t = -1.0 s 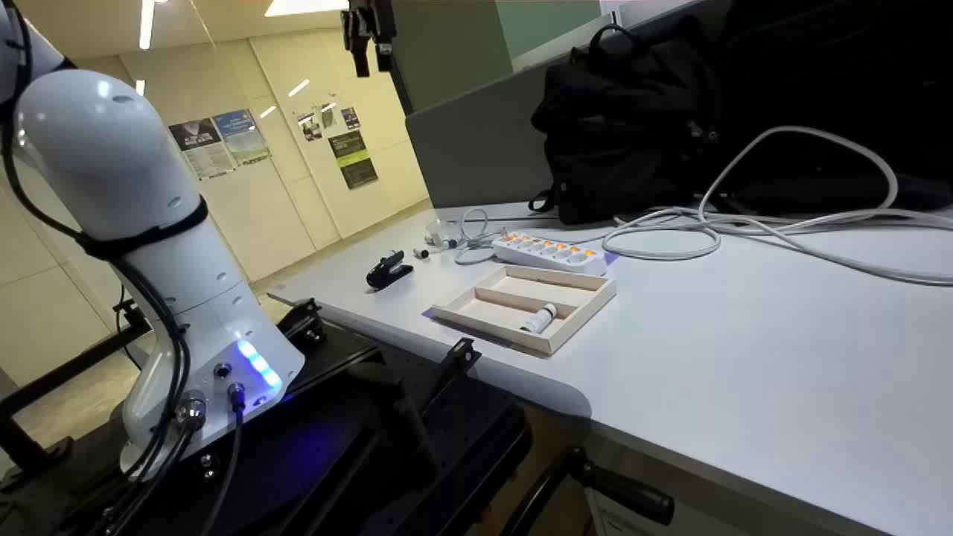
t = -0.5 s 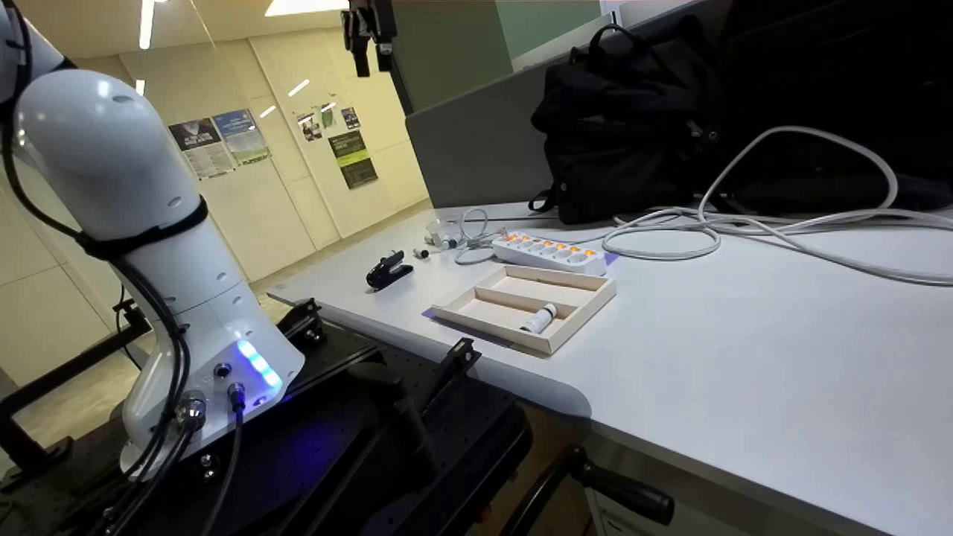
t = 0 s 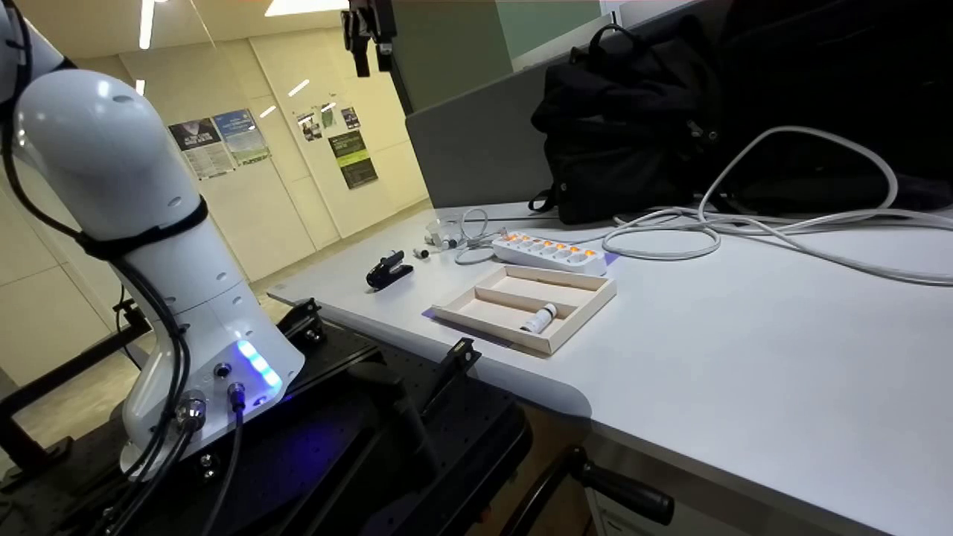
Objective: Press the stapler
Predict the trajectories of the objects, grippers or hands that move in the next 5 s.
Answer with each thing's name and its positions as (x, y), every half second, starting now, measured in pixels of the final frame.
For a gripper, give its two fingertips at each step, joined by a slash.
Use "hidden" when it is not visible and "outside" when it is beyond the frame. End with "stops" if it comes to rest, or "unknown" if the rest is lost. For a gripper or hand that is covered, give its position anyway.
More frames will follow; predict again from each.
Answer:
black robot gripper: (363, 76)/(384, 70) (359, 99)/(381, 95) (336, 161)/(352, 156) (359, 196)/(364, 193) (367, 201)/(370, 199) (375, 215)/(377, 213) (384, 240)/(387, 238) (385, 240)/(387, 239) (390, 252)/(393, 250) (395, 261)/(398, 260) (396, 264)/(399, 262)

